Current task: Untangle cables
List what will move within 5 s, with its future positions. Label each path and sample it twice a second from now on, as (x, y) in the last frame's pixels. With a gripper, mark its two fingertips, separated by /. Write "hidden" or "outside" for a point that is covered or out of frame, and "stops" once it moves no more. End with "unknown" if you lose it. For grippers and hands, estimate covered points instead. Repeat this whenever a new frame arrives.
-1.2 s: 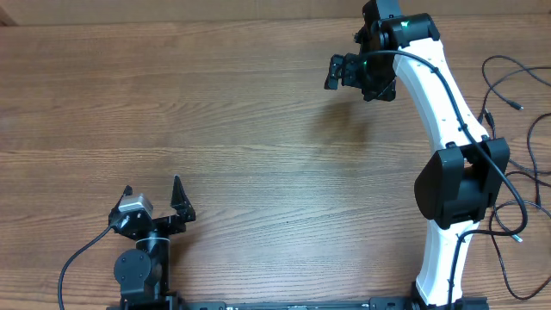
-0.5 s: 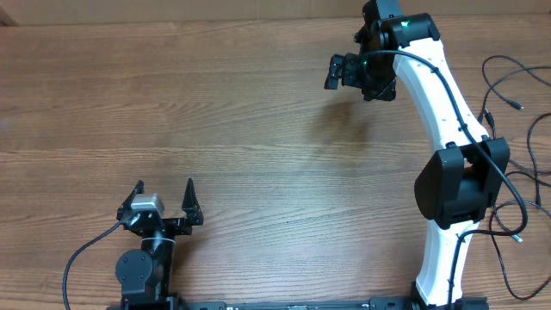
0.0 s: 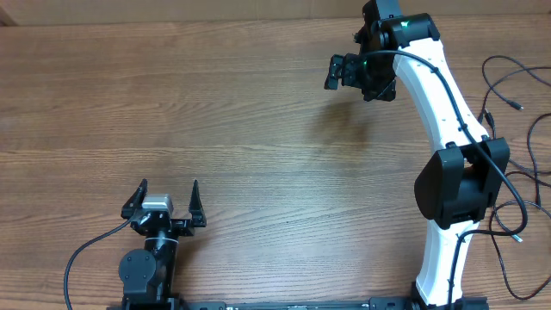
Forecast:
robot's right gripper: (328, 86)/(367, 95) (328, 86)/(367, 95) (328, 86)/(367, 95) (328, 85)/(366, 93) (331, 44)/(372, 50) (341, 69)/(383, 73) (368, 111)/(409, 110) (398, 148)/(440, 146) (396, 165)/(437, 163) (390, 174)/(429, 172) (387, 177)/(433, 170)

